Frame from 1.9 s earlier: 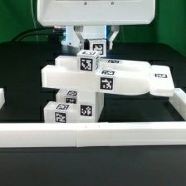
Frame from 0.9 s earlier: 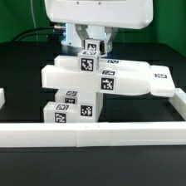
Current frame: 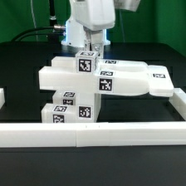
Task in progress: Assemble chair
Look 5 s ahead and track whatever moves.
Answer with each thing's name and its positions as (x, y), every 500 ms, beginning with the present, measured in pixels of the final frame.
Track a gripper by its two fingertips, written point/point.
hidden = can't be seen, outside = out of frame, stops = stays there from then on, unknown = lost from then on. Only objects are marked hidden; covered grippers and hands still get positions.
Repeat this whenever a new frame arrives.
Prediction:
white cube nut with markers: (94, 49) (94, 49) (94, 49) (94, 49) (93, 49) (91, 50) (88, 50) (86, 50) (84, 50) stops
white chair assembly: (98, 85) (98, 85) (98, 85) (98, 85) (98, 85) (97, 85) (96, 86) (95, 86) (93, 86) stops
gripper: (93, 50)/(96, 52) (94, 49)/(97, 54) (85, 50)/(103, 54) (79, 50)/(108, 53) (74, 51)/(110, 52) (84, 52)/(100, 52) (81, 52)/(95, 52) (82, 52)/(93, 53) (81, 52)/(85, 54) (80, 52)/(86, 55) (74, 52)/(92, 54)

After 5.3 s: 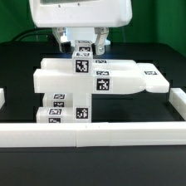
white cube nut with markers: (84, 50) (84, 50) (84, 50) (82, 51) (79, 51) (77, 51) (78, 52) stops
white chair assembly: (93, 86) (93, 86) (93, 86) (92, 86) (91, 86) (90, 86) stops
gripper: (68, 52)/(96, 54) (66, 53)/(101, 53) (63, 54)/(99, 52) (69, 54)/(93, 53) (72, 54)/(87, 54) (72, 54)/(84, 54) (75, 54)/(82, 55) (67, 53)/(90, 56) (60, 53)/(94, 53) (58, 54)/(95, 52) (58, 54)/(93, 51)

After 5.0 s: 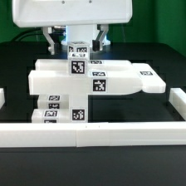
gripper: (58, 54)/(93, 51) (67, 53)/(84, 52) (68, 53)/(83, 53) (70, 53)/(82, 54) (74, 53)/(82, 55) (67, 53)/(94, 56) (62, 53)/(98, 54) (61, 54)/(97, 52) (69, 54)/(86, 53) (70, 54)/(86, 54) (71, 53)/(85, 54)

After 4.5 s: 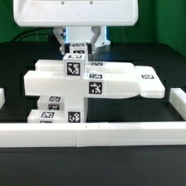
gripper: (70, 54)/(86, 54) (71, 53)/(85, 54) (75, 54)/(85, 55) (76, 53)/(88, 56) (71, 52)/(97, 55) (67, 53)/(103, 54) (61, 54)/(99, 52) (63, 54)/(90, 52) (68, 53)/(85, 53) (70, 53)/(86, 54) (76, 54)/(89, 55)

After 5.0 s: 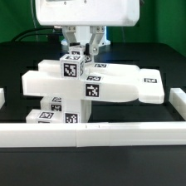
white cube nut with markers: (82, 56) (81, 56) (81, 56) (81, 56) (81, 56) (82, 56) (78, 56) (74, 56) stops
white chair assembly: (85, 91) (85, 91) (85, 91) (85, 91) (85, 91) (85, 91) (83, 91) (82, 91) stops
gripper: (76, 54)/(89, 55) (73, 53)/(94, 55) (67, 53)/(102, 54) (65, 53)/(102, 52) (64, 54)/(99, 52) (69, 54)/(91, 53) (69, 54)/(85, 54) (65, 53)/(81, 54) (66, 53)/(80, 54) (69, 54)/(80, 55) (63, 53)/(90, 55)

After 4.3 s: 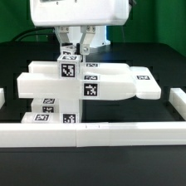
white chair assembly: (81, 91) (81, 91) (81, 91) (81, 91) (81, 91) (80, 91) (79, 90) (78, 90) (76, 91) (73, 91) (72, 92)
gripper: (68, 54)/(80, 54) (67, 54)/(84, 55) (60, 53)/(93, 54) (55, 51)/(93, 52) (55, 52)/(91, 52) (58, 52)/(83, 52) (62, 52)/(77, 53) (61, 52)/(77, 53) (66, 52)/(81, 53) (68, 52)/(82, 53) (64, 37)/(97, 37)

